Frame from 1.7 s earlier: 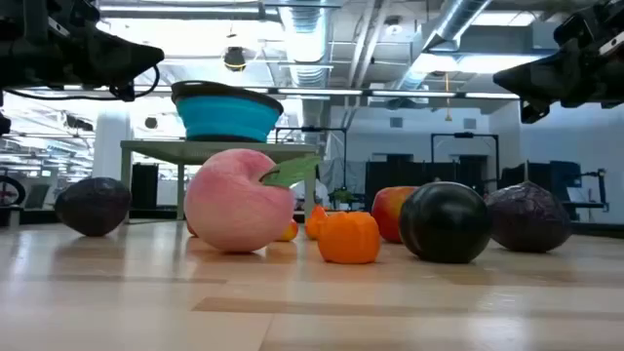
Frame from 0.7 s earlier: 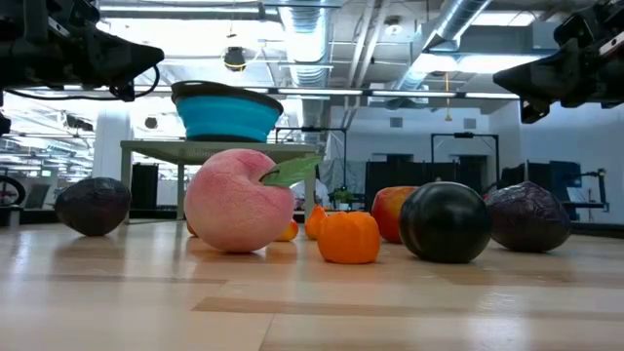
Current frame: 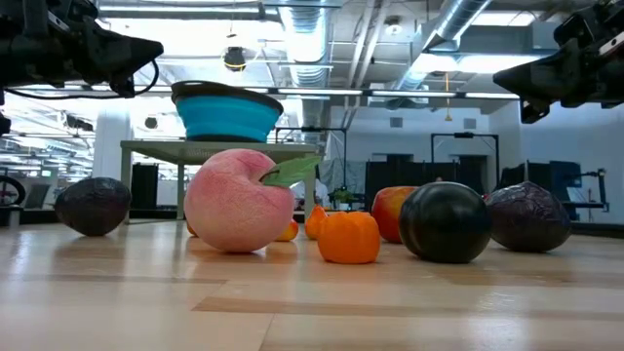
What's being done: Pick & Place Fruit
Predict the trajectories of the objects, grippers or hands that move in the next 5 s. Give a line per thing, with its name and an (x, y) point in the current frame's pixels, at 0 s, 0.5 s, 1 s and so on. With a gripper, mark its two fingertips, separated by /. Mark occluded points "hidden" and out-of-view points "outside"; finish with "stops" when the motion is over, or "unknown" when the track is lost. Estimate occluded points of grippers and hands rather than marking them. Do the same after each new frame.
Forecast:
dark avocado: (93, 207) (93, 207) (93, 207) (95, 206) (98, 206) (110, 206) (133, 207) (142, 208) stops
robot's left gripper: (163, 50)/(163, 49) (170, 46)/(170, 46) (233, 32)/(233, 31) (109, 77)/(98, 52) (36, 202)/(37, 186) (91, 208)/(92, 200) (115, 217)/(127, 199) (116, 232)/(112, 220) (113, 228)/(94, 227) (128, 214)/(117, 217) (165, 200)/(152, 192)
robot's right gripper: (494, 79)/(493, 80) (495, 60)/(493, 62) (492, 43)/(491, 45) (489, 49)/(488, 51) (488, 51)/(487, 53) stops

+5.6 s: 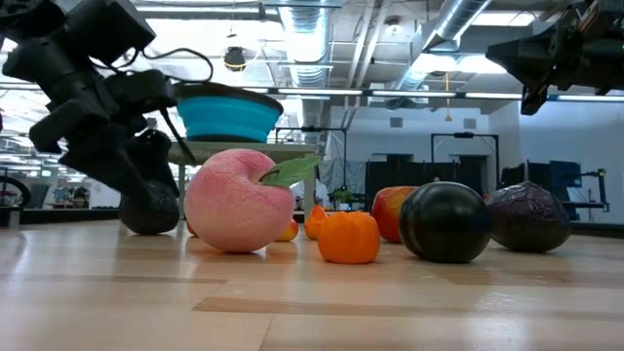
dark avocado: (149, 208) (160, 192) (172, 177) (200, 137) (254, 58) (276, 27) (235, 71) (209, 98) hidden hidden hidden
blue and black colander: (227, 112) (227, 112) (227, 112) (230, 110) (236, 104) (240, 104) (237, 110) stops
robot's left gripper: (178, 199)/(152, 203) (180, 224)/(151, 232) (180, 219)/(161, 225) (268, 107)/(262, 77) (315, 6)/outside (303, 36)/(300, 2) (267, 97)/(260, 75) (199, 148)/(180, 127) (1, 38)/outside outside (250, 36)/(260, 23)

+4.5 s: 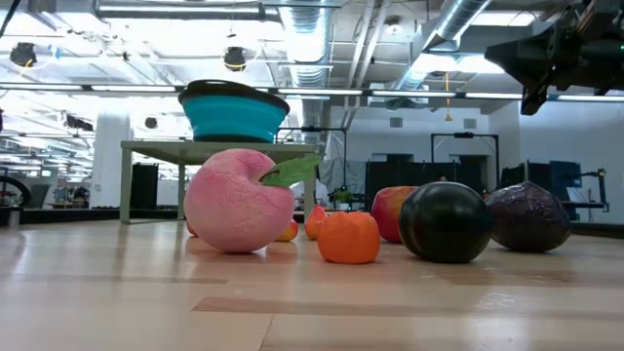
red-yellow apple: (401, 214) (401, 214) (401, 214) (401, 214) (401, 214) (401, 214) (401, 214) (401, 214) (401, 214) (408, 214) (365, 139)
robot's left gripper: outside (250, 36)/(260, 23) (251, 109)/(261, 106) (245, 122)/(257, 122) (248, 126)/(260, 125) (246, 108)/(260, 108) (244, 29)/(247, 17) (216, 79)/(211, 50) (178, 149)/(177, 135) (174, 160)/(172, 148) (177, 157)/(175, 144)
robot's right gripper: (485, 54)/(484, 56) (486, 50)/(485, 52) (487, 47)/(486, 49) (487, 47)/(486, 49) (487, 47)/(486, 49) (487, 47)/(486, 49) (476, 66)/(474, 70) (430, 102)/(416, 119) (427, 194)/(371, 194) (427, 223)/(377, 218) (423, 157)/(378, 169)

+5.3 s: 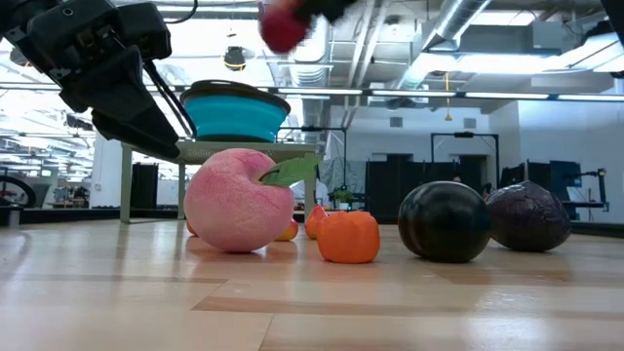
red-yellow apple: (285, 27) (247, 55) hidden hidden hidden hidden hidden hidden hidden hidden hidden
robot's left gripper: (178, 156)/(177, 142) (183, 150)/(182, 134) (188, 145)/(187, 129) (191, 141)/(190, 125) (191, 141)/(190, 125) (191, 136)/(190, 119) (195, 97)/(189, 77) (192, 167)/(188, 161) (214, 218)/(221, 222) stops
robot's right gripper: (284, 10)/(264, 29) (239, 49)/(244, 59) (253, 102)/(259, 109) (255, 114)/(261, 120) (251, 106)/(258, 114) (261, 44)/(265, 54) (353, 60)/(343, 80) (343, 128)/(349, 141) (330, 151)/(338, 161) stops

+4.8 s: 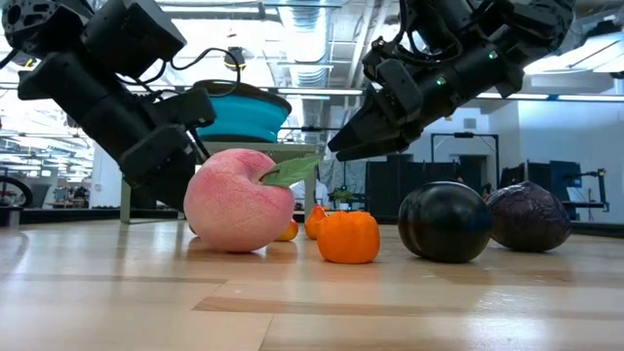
red pomegranate: hidden hidden hidden hidden hidden (64, 183) (61, 188) (43, 188) (16, 184) (44, 184) (137, 189)
robot's left gripper: (215, 221)/(220, 223) (214, 228)/(216, 226) (169, 88)/(133, 33) outside outside outside (130, 148)/(83, 101) (140, 119)/(51, 35) outside outside (130, 168)/(98, 132)
robot's right gripper: (329, 147)/(337, 158) (329, 147)/(337, 157) (328, 144)/(336, 155) (318, 124)/(327, 138) (317, 122)/(326, 136) (312, 108)/(321, 126) stops

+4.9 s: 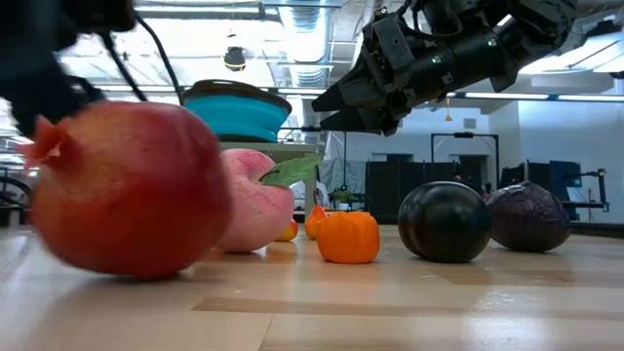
red pomegranate: (131, 189) (161, 190) (191, 190) (231, 195) (240, 196) (249, 196) (271, 197) (286, 149) (292, 68) (296, 20) hidden
pink peach with leaf: (239, 201) (242, 201) (244, 201) (275, 201) (278, 201) (276, 201) hidden hidden hidden (280, 202) (280, 202)
segmented orange mandarin: (348, 238) (348, 238) (348, 238) (348, 238) (348, 238) (350, 238) (366, 238) (378, 238) (382, 238) stops
robot's left gripper: (123, 175)/(98, 137) (136, 100)/(9, 56) (153, 186)/(102, 149) (192, 182)/(199, 143) (135, 103)/(88, 9) (165, 195)/(177, 138) (203, 213)/(225, 166) (216, 196)/(225, 177) (231, 162)/(235, 152) outside outside
robot's right gripper: (313, 107)/(321, 126) (312, 104)/(320, 124) (312, 102)/(320, 124) (316, 74)/(319, 104) (337, 51)/(331, 88) (334, 52)/(330, 90) (334, 53)/(330, 91) (334, 53)/(330, 90) (336, 50)/(331, 89) (420, 72)/(393, 116) (423, 77)/(397, 116)

